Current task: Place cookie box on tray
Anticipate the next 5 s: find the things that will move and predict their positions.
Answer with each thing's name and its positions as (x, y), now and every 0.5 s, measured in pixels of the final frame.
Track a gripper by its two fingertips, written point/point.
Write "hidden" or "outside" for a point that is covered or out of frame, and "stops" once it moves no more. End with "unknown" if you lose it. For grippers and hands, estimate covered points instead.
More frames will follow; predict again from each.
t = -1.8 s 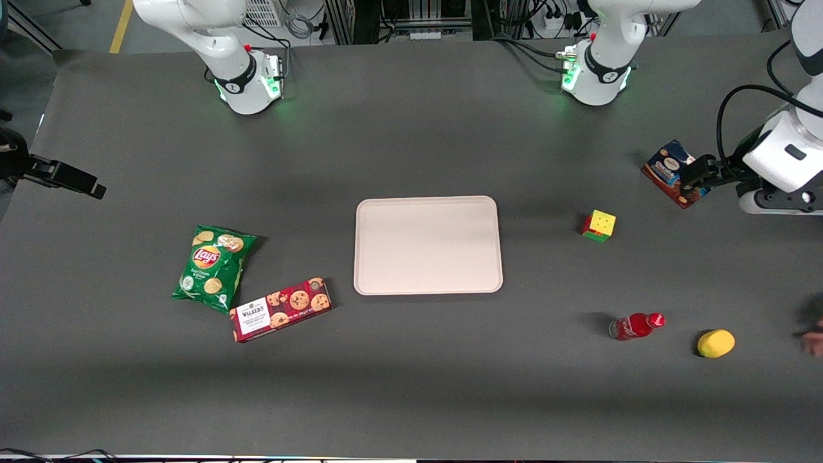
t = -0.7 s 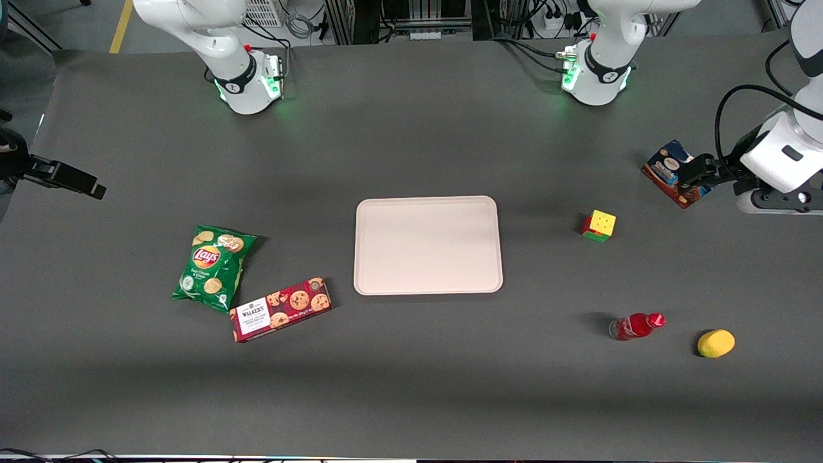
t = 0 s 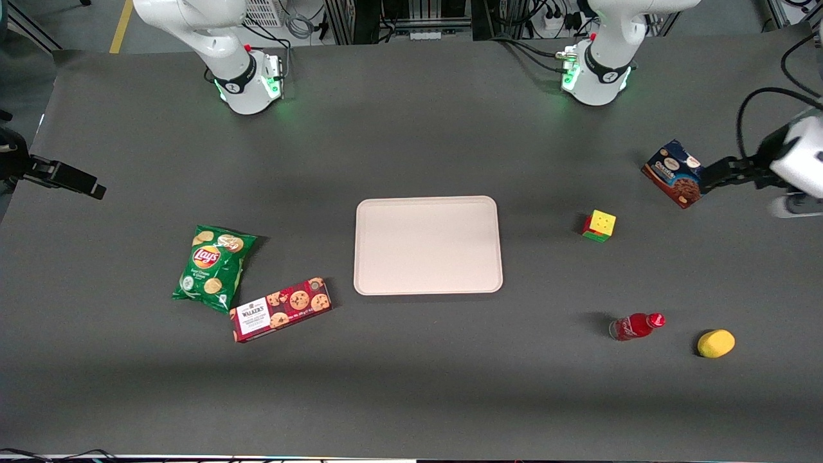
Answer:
blue cookie box: (682, 175) (682, 175) (682, 175) (682, 175) (682, 175) (682, 175) (682, 175) (682, 175) (682, 175) (696, 172) (742, 146)
right gripper: (698, 174)/(702, 189) (784, 174)/(790, 183) (765, 170)/(772, 177) (732, 174)/(737, 182) (701, 176)/(706, 184) (687, 171)/(696, 181) (680, 173)/(691, 185) (676, 175)/(687, 186) (677, 176)/(686, 185) (694, 174)/(701, 183) (745, 147)/(753, 157)

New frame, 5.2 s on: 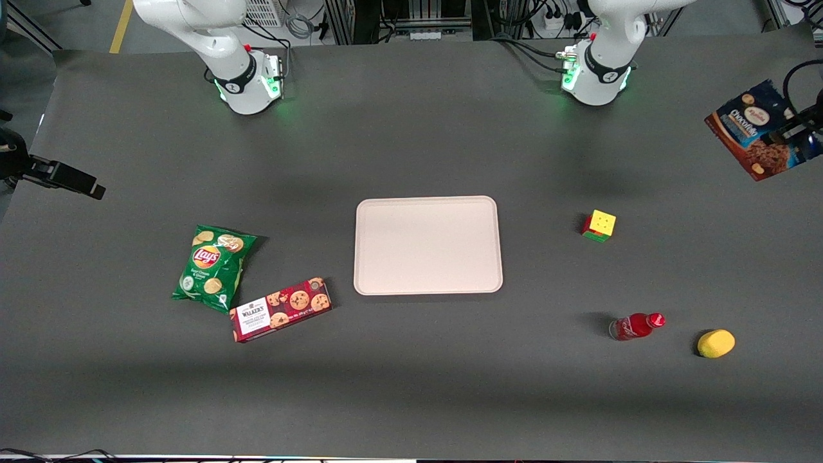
blue cookie box: (764, 130) (687, 132) (540, 157) (485, 210) (482, 242) hidden hidden (478, 239) stops
right gripper: (769, 131)/(777, 141) (687, 132)/(694, 143) (537, 159)/(551, 161) (476, 211)/(496, 211) (473, 243)/(494, 243) (477, 248)/(498, 248) (472, 243)/(492, 243) (465, 242)/(494, 242) (472, 227)/(499, 231) (492, 192)/(509, 206) (634, 153)/(638, 174)

